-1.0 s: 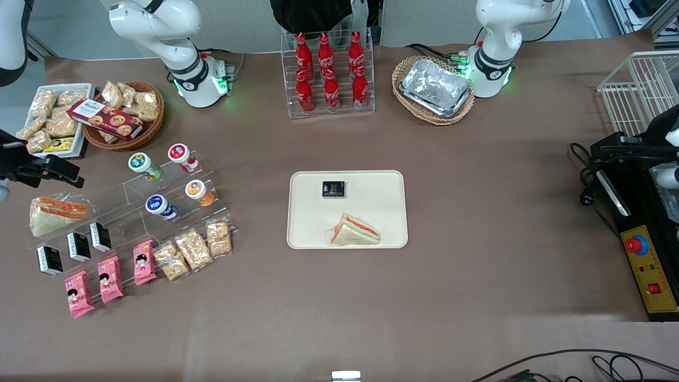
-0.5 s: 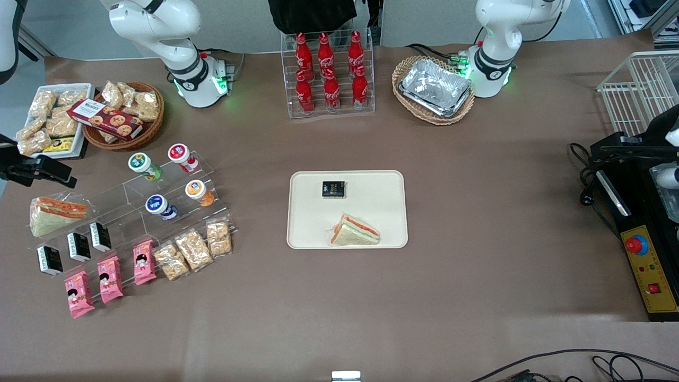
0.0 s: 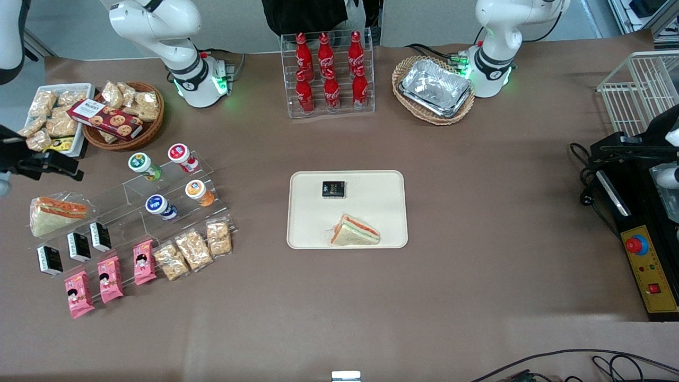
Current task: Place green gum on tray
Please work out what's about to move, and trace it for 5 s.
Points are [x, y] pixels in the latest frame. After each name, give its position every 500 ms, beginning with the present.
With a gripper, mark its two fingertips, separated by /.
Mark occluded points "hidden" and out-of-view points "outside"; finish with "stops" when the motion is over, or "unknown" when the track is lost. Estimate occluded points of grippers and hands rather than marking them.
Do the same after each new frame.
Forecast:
green gum bottle with white lid: [144, 166] [144, 166] [144, 166] [144, 166] [144, 166] [143, 166] [141, 167] [133, 167] [115, 165] [165, 161] [248, 170]
gripper: [43, 176]/[81, 177] [69, 153]/[102, 153] [85, 150]/[116, 149] [110, 164]/[139, 164] [128, 170]/[156, 170] [132, 168]/[158, 168] [137, 169]/[156, 169] [131, 173]/[145, 173] [99, 166]/[116, 165] [163, 156]/[180, 158] [241, 168]/[257, 170]

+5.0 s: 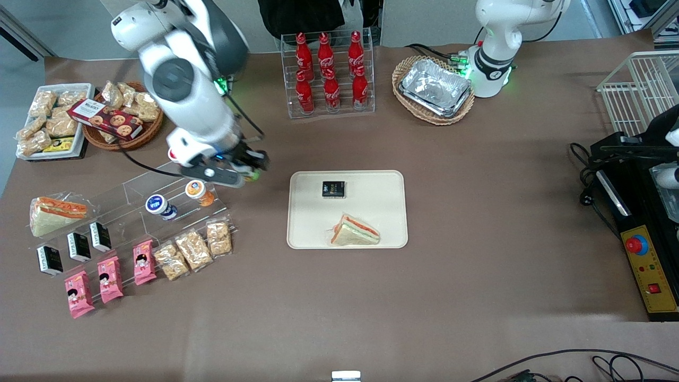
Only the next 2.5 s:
green gum bottle with white lid: [247, 170] [281, 185] hidden hidden [307, 188] [307, 188]
gripper: [241, 167]/[257, 170] [276, 184]/[290, 187] [294, 194]/[307, 196] [302, 189]/[317, 192] [288, 190]/[315, 195] [188, 189]/[220, 189]

